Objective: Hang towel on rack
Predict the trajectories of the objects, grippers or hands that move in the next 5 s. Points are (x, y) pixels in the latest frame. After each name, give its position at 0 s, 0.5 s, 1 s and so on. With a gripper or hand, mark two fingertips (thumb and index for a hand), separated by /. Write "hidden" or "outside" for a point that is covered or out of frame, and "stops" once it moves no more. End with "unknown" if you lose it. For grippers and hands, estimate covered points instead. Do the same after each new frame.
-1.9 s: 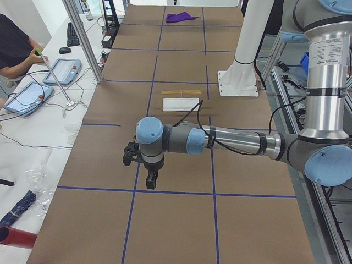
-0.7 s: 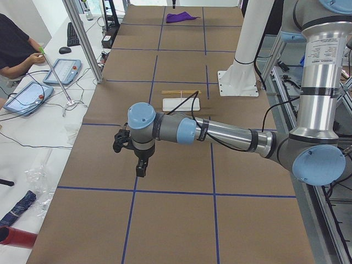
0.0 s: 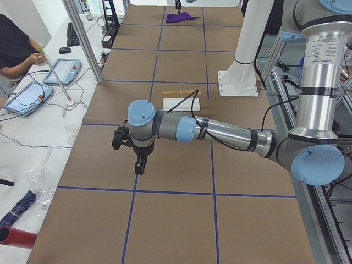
purple towel: (180, 17) (180, 17) (180, 17) (180, 17) (180, 17) (180, 17) (179, 17) (174, 17) (165, 13) (160, 15) (161, 27)
robot's left gripper: (142, 172)/(147, 154) (140, 171)/(146, 153) (140, 170)/(146, 152) (139, 170)/(146, 152) (138, 169)/(145, 151) (138, 169)/(144, 151) (138, 169)/(144, 151) (138, 168)/(144, 150) (137, 167)/(143, 149) (124, 157)/(135, 141) (120, 127)/(129, 112)
robot's right gripper: (179, 13)/(177, 9) (182, 16)/(179, 12) (182, 16)/(179, 12) (182, 17)/(180, 13) (183, 18)/(180, 14) (182, 18)/(180, 15) (181, 17)/(181, 17) (175, 15)/(175, 14) (166, 7)/(166, 6) (156, 4)/(156, 4) (153, 15)/(153, 15)

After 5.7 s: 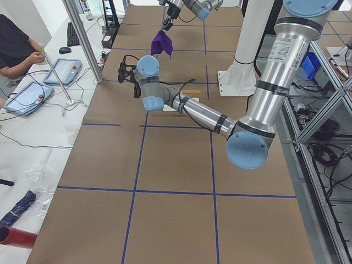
purple towel: (162, 43) (166, 47) (170, 47) (175, 47) (176, 45) (178, 44) (177, 44) (177, 44) (177, 44) (178, 44) (175, 47)
robot's left gripper: (136, 93)/(138, 76) (155, 69)/(152, 54) (166, 55)/(162, 40) (166, 53)/(163, 38) (165, 51)/(162, 37) (165, 49)/(162, 39) (164, 49)/(163, 40) (166, 50)/(164, 40) (167, 49)/(165, 40) (166, 46)/(166, 43) (166, 45)/(166, 45)
robot's right gripper: (162, 35)/(161, 35) (166, 39)/(166, 39) (169, 39)/(168, 39) (172, 38)/(172, 38) (175, 37)/(175, 37) stops

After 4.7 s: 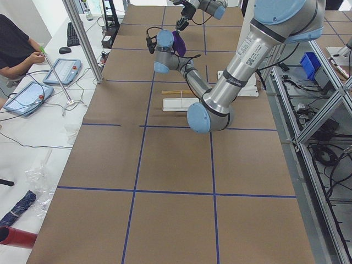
purple towel: (178, 44) (174, 48) (171, 52) hidden (167, 59) (169, 59) (174, 64) (180, 76) (181, 87) (180, 89) (178, 91)
robot's left gripper: (166, 45)/(166, 44) (166, 45)/(166, 45) (166, 46)/(166, 45) (166, 45)/(166, 45) (165, 42)/(165, 42) (163, 41)/(163, 40) (168, 46)/(168, 46) (176, 63)/(176, 63) (178, 80)/(178, 80) (178, 93)/(178, 92) (178, 98)/(178, 97)
robot's right gripper: (175, 36)/(175, 36) (176, 37)/(176, 37) (179, 36)/(174, 35) (182, 34)/(176, 33) (184, 31)/(179, 29) (177, 20)/(175, 18) (171, 15)/(170, 10) stops

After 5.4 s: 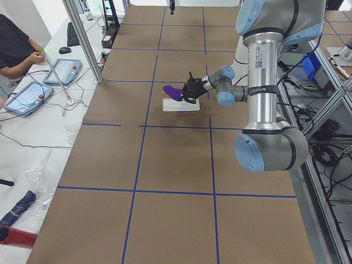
hand on the right: (41, 51)/(44, 52) (41, 51)/(44, 52) (41, 51)/(44, 52) (40, 51)/(44, 52) (40, 51)/(43, 51) (43, 48)/(46, 48) (54, 38)/(58, 36) (66, 27)/(70, 24) (68, 25)/(73, 22) stops
robot's left gripper: (178, 100)/(178, 100) (179, 103)/(179, 103) (181, 109)/(178, 99) (180, 109)/(178, 95) (169, 110)/(170, 97) (154, 132)/(159, 118) (144, 156)/(151, 142) (141, 181)/(148, 163) (150, 198)/(154, 177) stops
robot's right gripper: (172, 14)/(171, 9) (172, 14)/(171, 9) (173, 14)/(171, 9) (173, 13)/(171, 7) (175, 7)/(173, 2) (176, 2)/outside (176, 2)/outside (178, 3)/outside stops

